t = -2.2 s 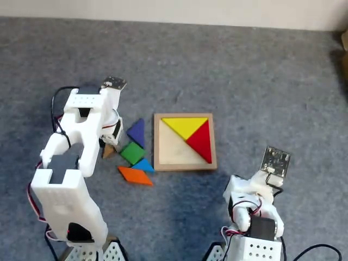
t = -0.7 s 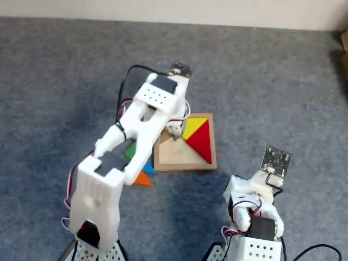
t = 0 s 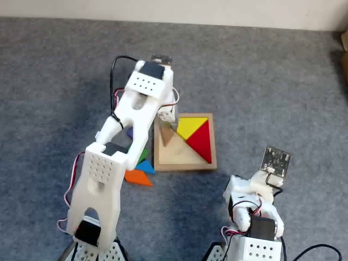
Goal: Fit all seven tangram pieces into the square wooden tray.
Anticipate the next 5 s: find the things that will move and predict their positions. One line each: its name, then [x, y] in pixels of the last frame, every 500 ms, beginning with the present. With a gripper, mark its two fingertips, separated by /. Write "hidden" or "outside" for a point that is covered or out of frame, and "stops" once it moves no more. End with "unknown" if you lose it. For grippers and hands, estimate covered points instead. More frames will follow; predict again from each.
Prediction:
green square: [136, 153] [136, 153] [136, 153] [136, 153] [135, 153] [135, 153] [134, 153] [133, 153] [142, 145] [172, 144] [173, 143]
left gripper: [175, 130]/[164, 125] [167, 143]/[162, 136] [163, 133]/[158, 128] [163, 130]/[158, 125] [159, 136]/[151, 129] [152, 147]/[139, 138] [145, 159]/[126, 146] [144, 158]/[127, 145] [152, 151]/[136, 138] [181, 151]/[166, 137] [183, 151]/[167, 136]

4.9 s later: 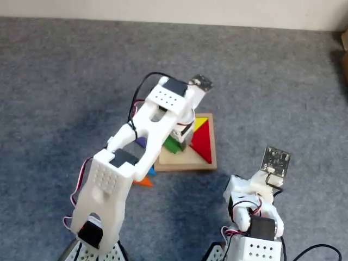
left gripper: [183, 151]/[167, 136] [185, 152]/[166, 136] [179, 146]/[167, 134] [173, 132]/[163, 123] [166, 125]/[155, 116] [151, 145]/[139, 135] [142, 166]/[131, 155] [139, 176]/[128, 164] [138, 178]/[128, 167] [136, 180]/[128, 170] [145, 179]/[136, 169]

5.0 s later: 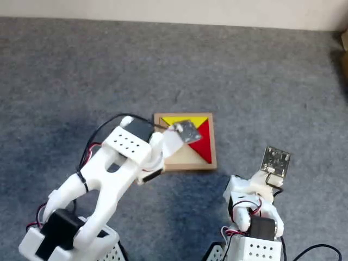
orange parallelogram: hidden hidden hidden hidden [179, 153] [179, 153] [179, 153] [179, 153] [190, 154] [203, 154] [216, 155]
left gripper: [145, 179]/[136, 169] [184, 162]/[177, 152] [185, 156]/[177, 147] [185, 150]/[178, 142] [182, 145]/[176, 137] [174, 140]/[169, 133] [188, 155]/[182, 148] [173, 139]/[168, 133] [170, 136]/[165, 129] [173, 137]/[167, 131] [175, 139]/[170, 132]

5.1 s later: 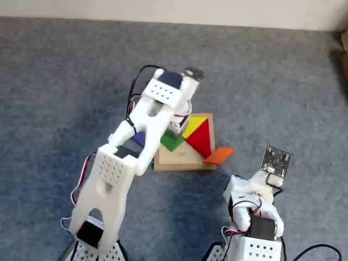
orange parallelogram: [219, 156] [218, 156] [218, 156] [217, 156] [217, 157] [215, 156] [208, 153] [195, 150] [187, 151] [186, 160] [188, 166]
left gripper: [176, 139]/[170, 133] [200, 147]/[190, 139] [224, 156]/[210, 145] [231, 161]/[217, 150] [226, 163]/[215, 152] [222, 162]/[213, 151] [215, 159]/[206, 148] [202, 158]/[193, 147] [195, 159]/[186, 148] [194, 164]/[186, 153] [198, 175]/[190, 163]
right gripper: [239, 194]/[232, 190] [253, 195]/[247, 191] [267, 197]/[261, 192] [273, 197]/[267, 192] stops

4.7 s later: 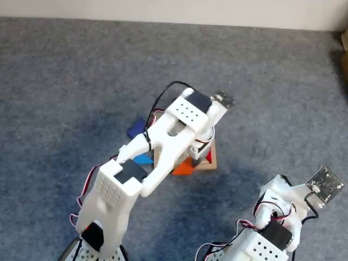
orange parallelogram: [186, 166] [190, 167] [188, 164] [186, 161] [185, 158] [184, 159] [185, 159] [187, 159] [190, 158] stops
left gripper: [194, 166]/[186, 156] [201, 180]/[193, 167] [198, 173]/[190, 162] [194, 166]/[188, 157] [190, 159]/[185, 152] [179, 158]/[175, 151] [184, 150]/[179, 143] [187, 148]/[182, 142] [187, 154]/[182, 148] [187, 160]/[182, 153] [174, 145]/[168, 139]

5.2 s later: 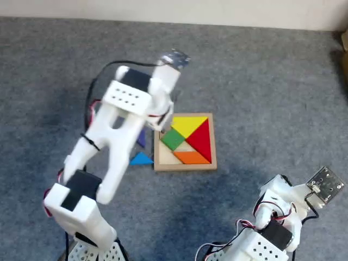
small light blue triangle: [141, 159] [141, 159] [140, 160] [138, 162] [136, 163] [135, 163] [134, 164] [135, 164] [138, 157] [157, 150] [176, 147]
left gripper: [165, 133]/[158, 127] [144, 146]/[132, 135] [147, 166]/[134, 154] [145, 166]/[133, 155] [144, 166]/[132, 156] [140, 167]/[131, 158] [139, 168]/[131, 159] [140, 168]/[132, 160] [143, 161]/[135, 153] [161, 155]/[154, 147] [177, 150]/[170, 142]

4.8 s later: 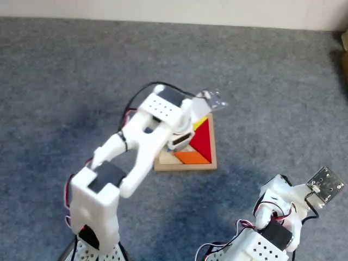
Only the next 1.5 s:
small light blue triangle: [174, 147] [178, 147] [182, 147] [185, 147]
left gripper: [178, 152]/[171, 144] [176, 147]/[168, 139] [173, 143]/[166, 134] [172, 140]/[164, 131]

